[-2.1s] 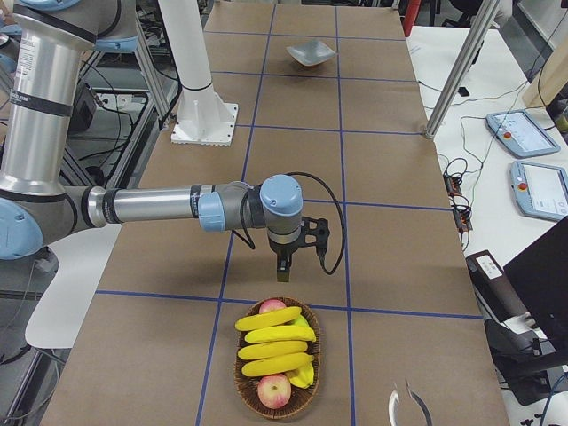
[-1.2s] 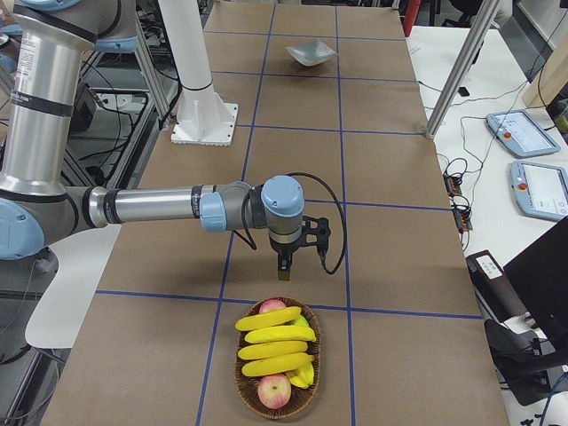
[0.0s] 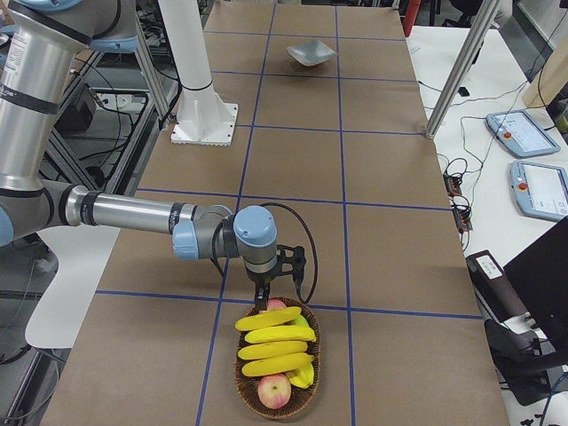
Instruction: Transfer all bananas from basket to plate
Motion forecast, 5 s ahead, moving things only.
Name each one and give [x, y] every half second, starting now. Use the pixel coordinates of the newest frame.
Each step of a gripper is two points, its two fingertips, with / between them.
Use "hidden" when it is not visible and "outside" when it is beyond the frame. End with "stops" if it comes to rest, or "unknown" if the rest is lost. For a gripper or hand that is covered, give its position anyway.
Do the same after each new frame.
yellow banana: [268, 319] [268, 319] [268, 319] [268, 319] [268, 319] [270, 315] [272, 310] [274, 305] [296, 267] [322, 220] [334, 172]
robot's left gripper: outside/[320, 2] outside/[319, 2] outside/[319, 2] outside/[319, 2] outside/[319, 2] outside/[319, 2] outside/[319, 2] outside/[319, 2] outside/[321, 2] [330, 5]/[329, 11] [336, 27]/[337, 31]
robot's right gripper: [267, 274]/[265, 304] [250, 292]/[252, 323] [251, 303]/[251, 334] [252, 299]/[253, 330] [253, 301]/[255, 330] [254, 304]/[256, 331] [255, 311]/[256, 324] [259, 305]/[261, 318] [271, 278]/[273, 291] [307, 225]/[308, 238] [323, 166]/[323, 177]

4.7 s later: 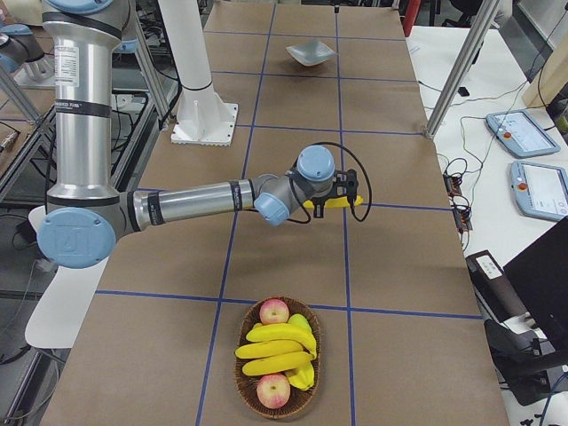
yellow banana: [333, 202] [335, 153] [326, 131] [316, 111] [310, 98] [310, 96] [311, 94] [311, 93] [315, 83] [320, 70] [324, 60]
robot's left gripper: [334, 12]/[333, 17] [335, 37]/[336, 40] [337, 55]/[339, 56] [334, 73]/[337, 73] [329, 88]/[331, 86] [322, 92]/[325, 90] [316, 96]/[319, 94] [315, 98]/[317, 97] [315, 98]/[317, 97] [323, 84]/[326, 84] [329, 64]/[332, 65]
robot's right gripper: [319, 199]/[319, 210] [321, 148]/[320, 158] [307, 113]/[306, 122] [298, 97]/[297, 106] [296, 94]/[295, 103] [297, 91]/[296, 100] [297, 89]/[296, 98] [298, 89]/[297, 98] [299, 82]/[298, 103] [300, 93]/[298, 116] [302, 102]/[300, 125]

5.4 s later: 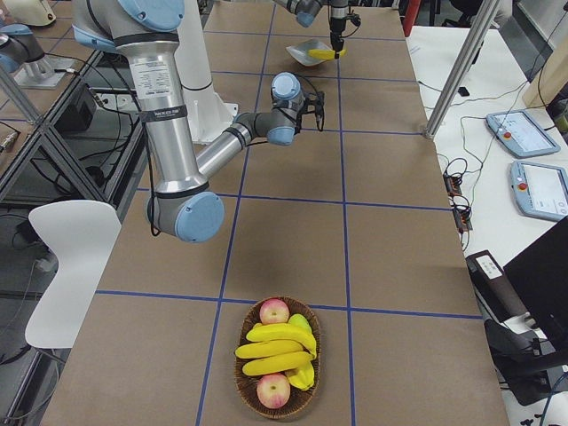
yellow banana: [326, 54] [320, 51] [315, 48] [312, 48] [310, 51] stops
robot's left gripper: [332, 58]/[334, 61] [326, 45]/[326, 50] [320, 49]/[320, 54] [317, 53]/[317, 58] [317, 54]/[318, 59] [319, 52]/[319, 60] [322, 47]/[323, 59] [321, 46]/[322, 57] stops
robot's right gripper: [302, 105]/[299, 127] [303, 108]/[301, 130] [303, 112]/[301, 134] [303, 112]/[300, 134] [303, 112]/[300, 134] [303, 112]/[301, 135] [304, 120]/[301, 142] [307, 159]/[304, 184] [296, 216]/[297, 242] [283, 263]/[283, 291] [284, 286]/[284, 315]

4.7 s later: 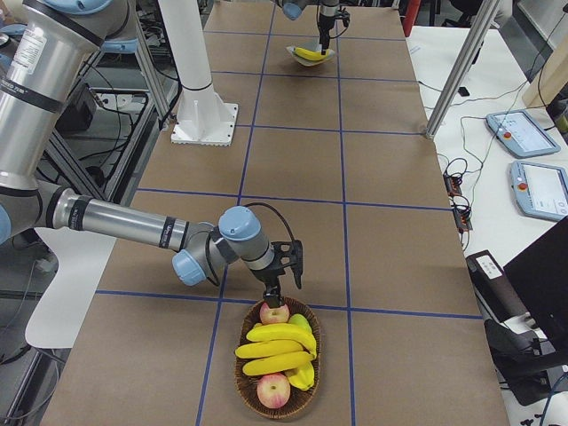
curved yellow banana: [285, 334] [285, 334] [285, 334] [285, 334] [285, 334] [285, 334] [287, 331] [295, 317] [310, 290] [322, 214] [334, 140]
robot's left gripper: [319, 48]/[320, 58] [317, 50]/[320, 60] [316, 52]/[318, 62] [316, 53]/[317, 63] [315, 53]/[317, 63] [315, 53]/[317, 63] [315, 54]/[318, 63] [315, 54]/[318, 64] [316, 55]/[319, 64] [319, 61]/[321, 67] [314, 73]/[314, 77]
robot's right gripper: [282, 276]/[282, 304] [287, 292]/[287, 321] [300, 303]/[300, 332] [298, 314]/[298, 343] [295, 316]/[294, 345] [292, 314]/[292, 342] [291, 324]/[292, 342] [299, 318]/[301, 331] [316, 283]/[318, 295] [335, 209]/[337, 220] [333, 132]/[333, 141]

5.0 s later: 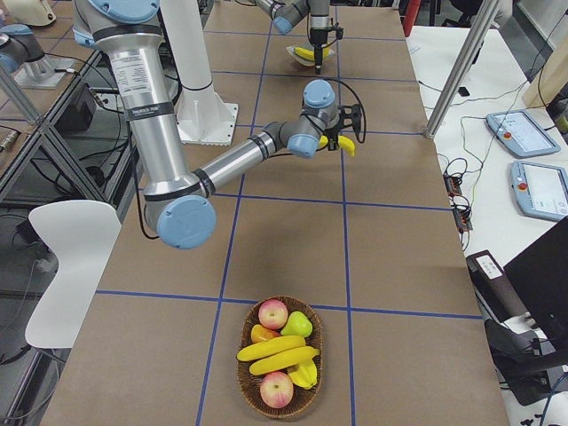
curved yellow banana: [335, 142] [319, 114] [312, 99] [309, 91] [308, 88] [308, 88] [310, 85] [314, 79] [319, 74] [330, 55] [338, 39]
robot's left gripper: [315, 73]/[315, 77] [310, 78]/[307, 78] [301, 87]/[295, 84] [298, 90]/[290, 85] [295, 91]/[287, 86] [294, 92]/[287, 87] [290, 94]/[287, 92] [291, 93]/[289, 91] [305, 80]/[304, 80] [316, 63]/[315, 64] [327, 47]/[325, 49]
robot's right gripper: [334, 135]/[335, 144] [316, 103]/[315, 112] [313, 95]/[312, 104] [310, 87]/[309, 96] [309, 83]/[309, 93] [309, 83]/[308, 93] [309, 82]/[308, 93] [309, 81]/[308, 103] [314, 92]/[312, 115] [319, 108]/[317, 130] [321, 126]/[322, 149]

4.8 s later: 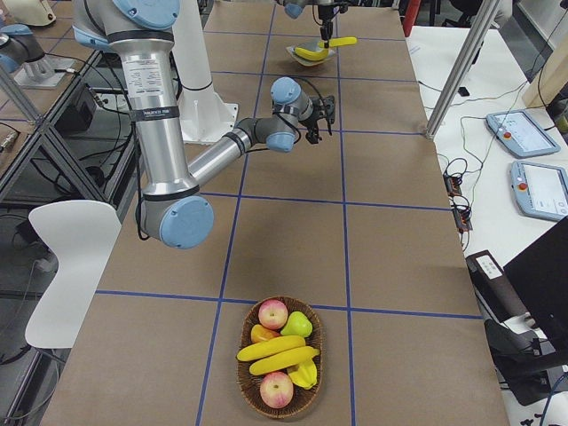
curved yellow banana: [337, 42] [338, 35] [339, 28] [335, 28] [325, 35] [318, 40] [317, 41] [315, 43] [313, 48] stops
robot's left gripper: [326, 50]/[324, 52] [326, 43]/[324, 46] [327, 37]/[325, 41] [322, 27]/[319, 32] [310, 35]/[306, 40] [305, 37]/[302, 42] [305, 38]/[301, 43] [303, 40]/[299, 45] [304, 38]/[297, 47] [307, 38]/[297, 49] [307, 44]/[299, 55]
robot's right gripper: [321, 117]/[320, 139] [321, 144]/[325, 167] [321, 160]/[326, 183] [321, 163]/[326, 186] [320, 162]/[325, 185] [319, 161]/[325, 184] [319, 161]/[324, 184] [319, 160]/[324, 183] [319, 160]/[324, 183] [319, 164]/[323, 187] [318, 177]/[320, 201]

